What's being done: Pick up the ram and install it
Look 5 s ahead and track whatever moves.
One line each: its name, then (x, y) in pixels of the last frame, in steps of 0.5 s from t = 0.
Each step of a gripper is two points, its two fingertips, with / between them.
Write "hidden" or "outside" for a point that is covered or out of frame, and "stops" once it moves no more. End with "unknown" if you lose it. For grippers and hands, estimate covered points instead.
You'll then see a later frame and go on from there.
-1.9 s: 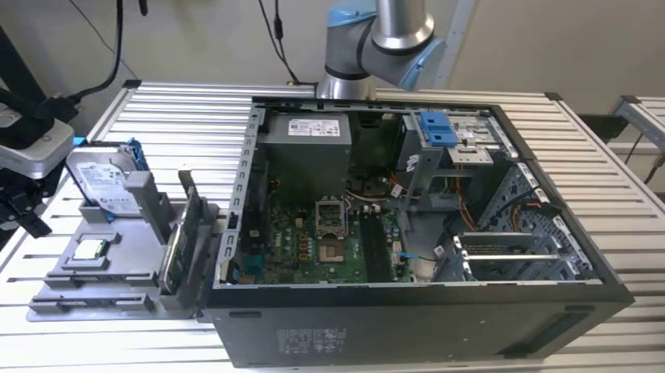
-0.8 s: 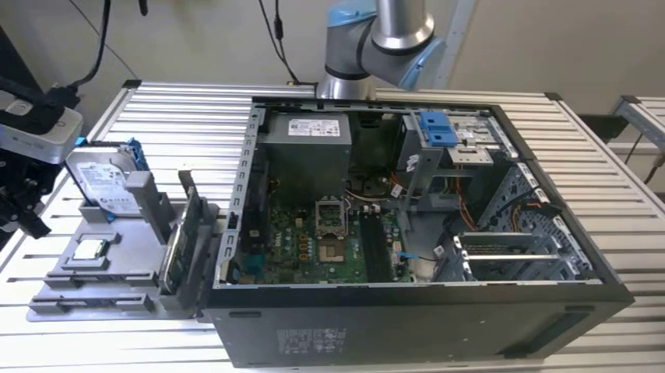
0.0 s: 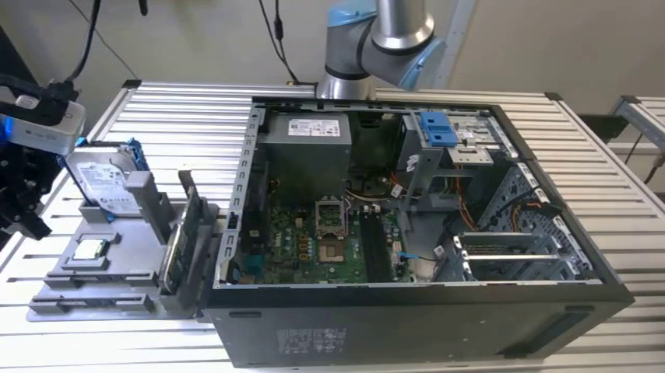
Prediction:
gripper: (42, 235)/(41, 236) (43, 237)/(43, 237) (44, 238)/(44, 238) (45, 238)/(45, 239) (45, 239)/(45, 239) (45, 239)/(45, 239) (49, 233)/(41, 245) (52, 227)/(36, 251) (54, 227)/(37, 253) (58, 231)/(41, 257) (62, 236)/(45, 261)

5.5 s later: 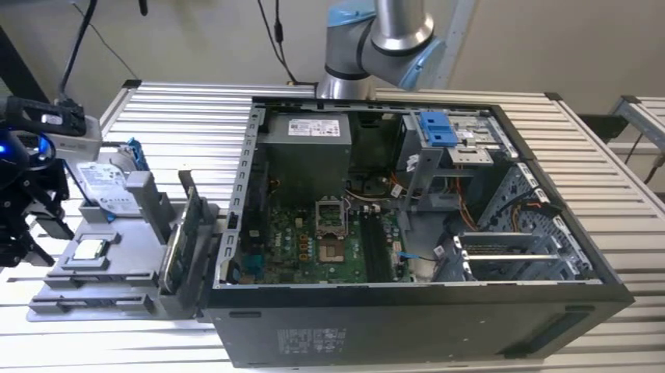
gripper: (66, 240)/(50, 266) (67, 242)/(51, 267) (68, 242)/(52, 267) (69, 244)/(53, 269) (71, 245)/(55, 270) (72, 246)/(56, 271) (72, 247)/(57, 272) (73, 248)/(57, 273) stops

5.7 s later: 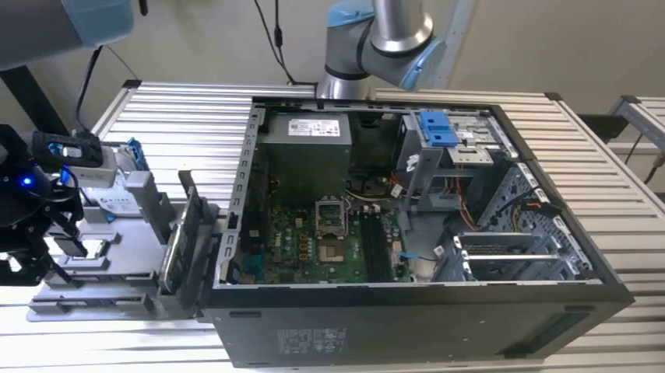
gripper: (80, 257)/(65, 281) (83, 262)/(69, 286) (85, 266)/(72, 291) (88, 271)/(75, 296) (90, 276)/(78, 300) (93, 280)/(81, 304) (95, 283)/(83, 307) (95, 285)/(83, 309) (95, 288)/(84, 312) stops

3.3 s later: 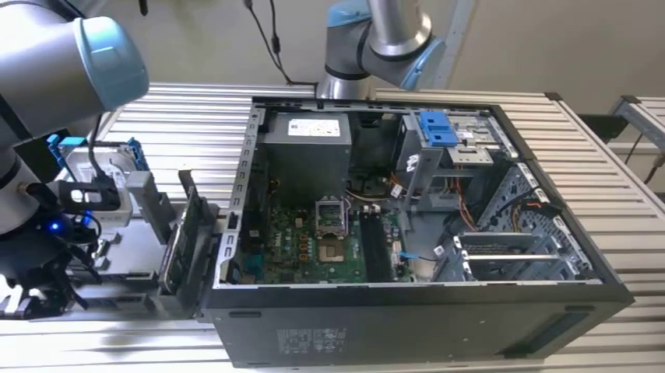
gripper: (95, 284)/(83, 308) (95, 287)/(83, 311) (96, 289)/(84, 313) (96, 291)/(85, 315) (96, 291)/(85, 315) (96, 292)/(85, 314) (93, 298)/(89, 308) stops

